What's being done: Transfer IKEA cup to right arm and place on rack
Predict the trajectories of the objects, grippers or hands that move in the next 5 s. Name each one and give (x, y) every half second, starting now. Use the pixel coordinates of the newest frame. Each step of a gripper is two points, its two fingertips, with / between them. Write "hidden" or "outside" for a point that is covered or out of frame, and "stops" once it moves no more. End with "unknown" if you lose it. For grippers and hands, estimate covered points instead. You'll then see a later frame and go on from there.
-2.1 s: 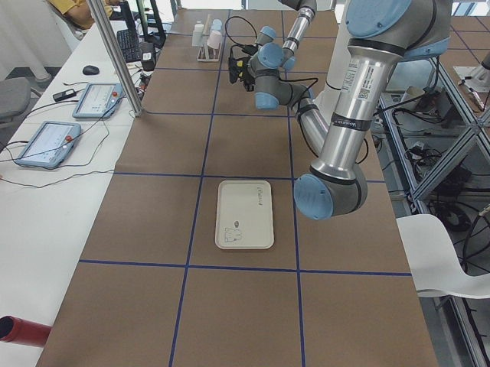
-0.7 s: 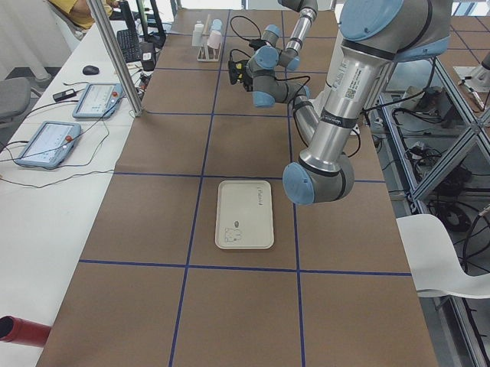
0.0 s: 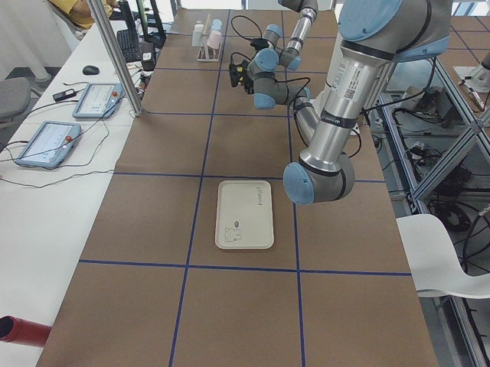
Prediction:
yellow cup: (242, 73) (242, 73) (242, 73) (242, 74) (243, 75) (239, 70) (229, 59) (219, 48) (213, 34) (208, 19) (203, 4)
robot's left gripper: (243, 85)/(243, 84) (243, 85)/(243, 84) (243, 84)/(243, 84) (243, 84)/(243, 84) (243, 84)/(243, 82) (245, 90)/(243, 73) (247, 106)/(246, 87) (245, 122)/(247, 104) (236, 140)/(242, 124) stops
robot's right gripper: (257, 84)/(242, 80) (256, 84)/(243, 81) (257, 83)/(243, 79) (256, 83)/(243, 79) (256, 80)/(244, 77) (255, 81)/(244, 77) (248, 77)/(237, 72) (232, 56)/(222, 50) (217, 26)/(207, 19) (211, 3)/outside outside

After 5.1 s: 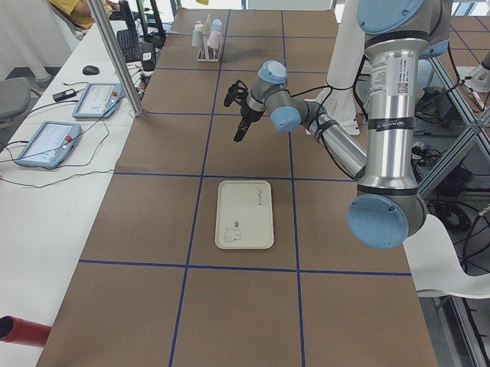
yellow cup: (202, 1) hidden hidden hidden hidden (197, 8) (196, 10) (196, 12) stops
robot's right gripper: outside outside outside outside outside outside/(193, 2) (200, 4)/(192, 6) stops

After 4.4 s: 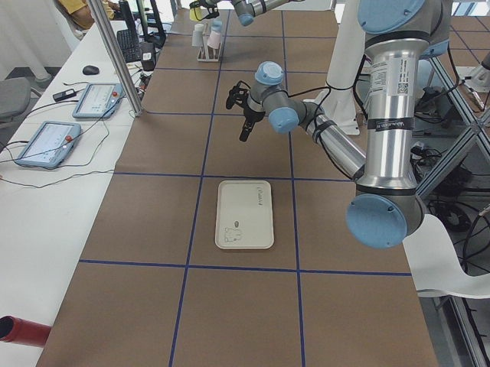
yellow cup: (195, 14) (196, 14) (196, 15) (196, 16) (197, 18) (198, 19) (198, 20) stops

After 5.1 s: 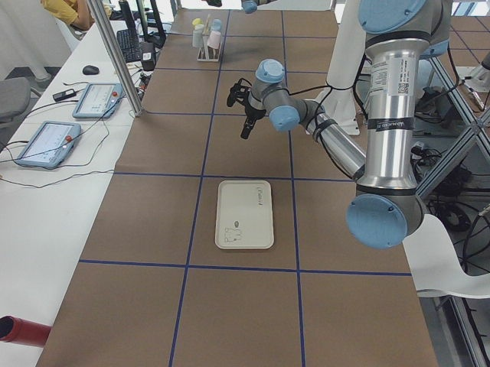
robot's left gripper: (244, 138)/(251, 120) (243, 138)/(251, 121) (241, 140)/(249, 122) (228, 162)/(239, 145) (212, 224)/(228, 206) (228, 276)/(242, 251) (254, 272)/(262, 244) (256, 275)/(262, 247) (253, 275)/(260, 248) (249, 272)/(257, 245) (248, 271)/(256, 245)
robot's right gripper: (206, 2)/outside (225, 7)/outside (242, 8)/outside (253, 6)/outside (258, 7)/(258, 1) stops

